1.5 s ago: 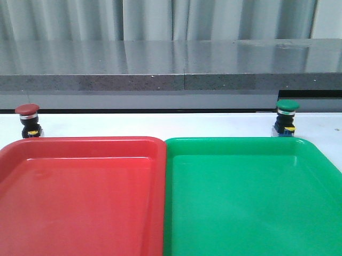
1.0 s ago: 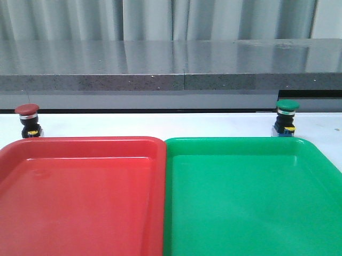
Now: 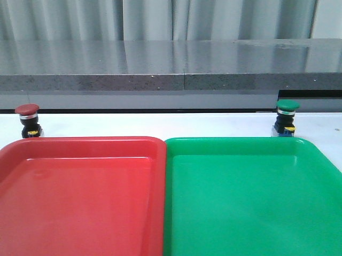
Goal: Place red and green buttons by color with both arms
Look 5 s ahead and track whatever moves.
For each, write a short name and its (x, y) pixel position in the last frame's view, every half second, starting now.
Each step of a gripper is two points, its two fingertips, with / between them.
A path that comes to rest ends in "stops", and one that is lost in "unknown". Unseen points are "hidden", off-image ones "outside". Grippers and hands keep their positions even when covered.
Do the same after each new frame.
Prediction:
red push button: (30, 123) (30, 123) (30, 123) (30, 123) (30, 123) (30, 123) (30, 122) (35, 103) (48, 101) (63, 159) (57, 173)
robot's left gripper: outside outside outside outside/(31, 84) (20, 115)/(54, 109) (30, 129)/(63, 125) (40, 128)/(57, 126) (42, 105)/(59, 103) (60, 86)/(78, 84) (75, 156)/(96, 156) (75, 184)/(96, 186)

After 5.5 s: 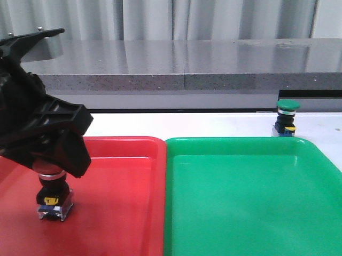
robot's left gripper: (71, 184)/(101, 186) (68, 185)/(102, 187) (54, 179)/(87, 180) (49, 105)/(67, 102) outside outside outside outside stops

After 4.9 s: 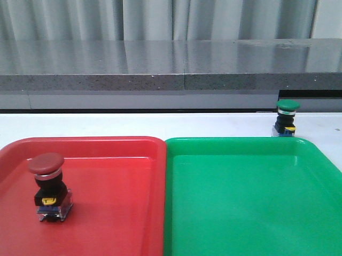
green push button: (286, 120) (286, 120) (286, 120) (286, 120) (286, 120) (286, 120) (286, 120) (285, 106) (283, 82) (251, 108) (228, 147)
robot's right gripper: outside outside outside outside outside (298, 75)/(338, 78) (273, 109)/(307, 111) (271, 118)/(296, 120) (276, 92)/(297, 93) (240, 102)/(263, 101) (203, 157)/(229, 155)

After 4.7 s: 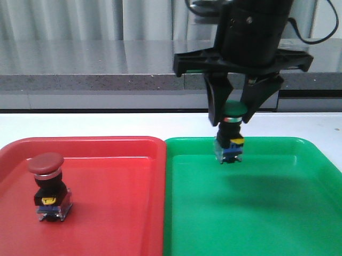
green push button: (230, 132) (226, 157) (223, 173) stops
robot's right gripper: (213, 128)/(238, 127) (206, 167)/(232, 164) (200, 168)/(231, 165) (199, 132)/(232, 132) (306, 50)/(341, 53) outside outside outside outside outside outside

